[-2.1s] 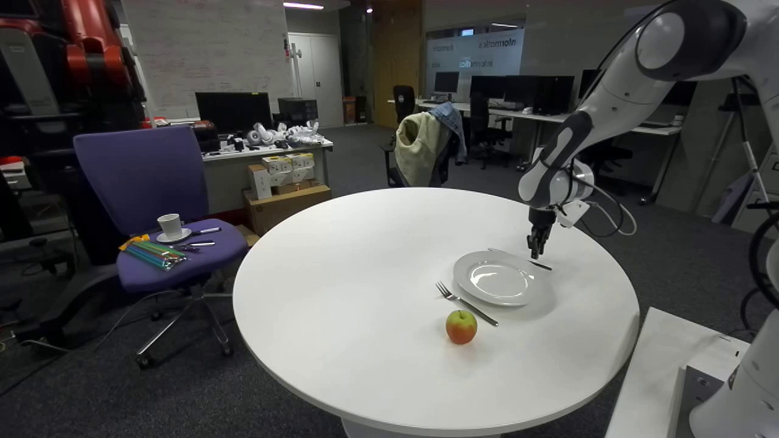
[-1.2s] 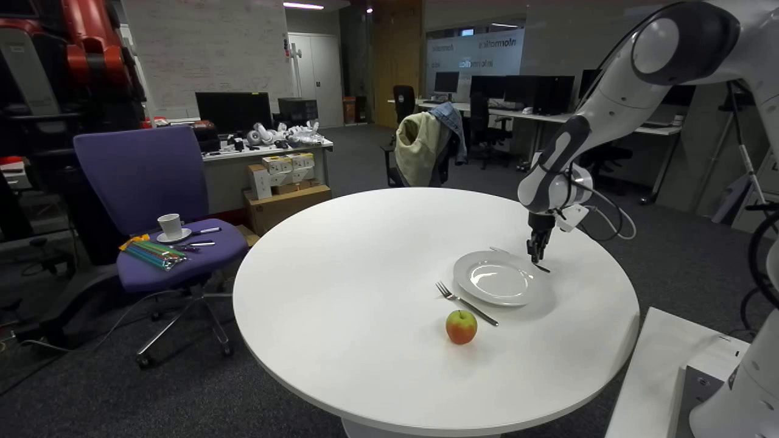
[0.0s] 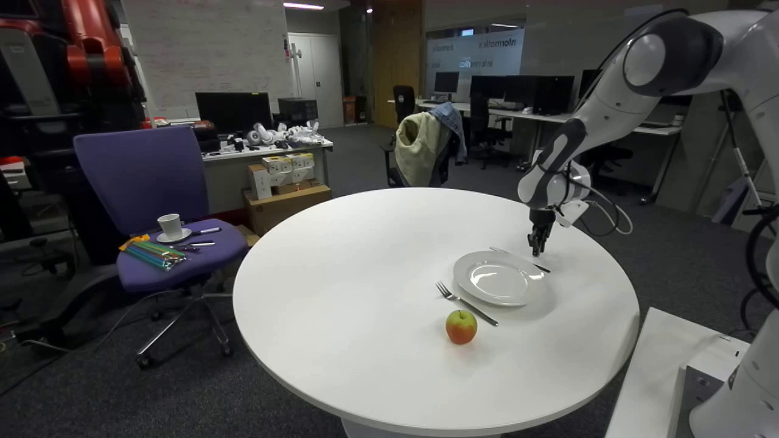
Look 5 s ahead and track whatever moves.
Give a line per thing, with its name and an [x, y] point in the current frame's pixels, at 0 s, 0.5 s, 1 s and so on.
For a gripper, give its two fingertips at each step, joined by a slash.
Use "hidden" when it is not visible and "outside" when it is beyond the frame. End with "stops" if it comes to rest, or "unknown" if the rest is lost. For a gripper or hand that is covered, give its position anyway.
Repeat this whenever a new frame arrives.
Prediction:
gripper: [541, 251]/[537, 255] [533, 245]/[529, 250] [522, 245]/[518, 249] [516, 246]/[512, 250] [513, 247]/[509, 251] [510, 247]/[506, 251] [508, 248]/[504, 251] [507, 248]/[504, 251] [513, 243]/[509, 247] [507, 222]/[503, 226] [486, 212]/[483, 216]

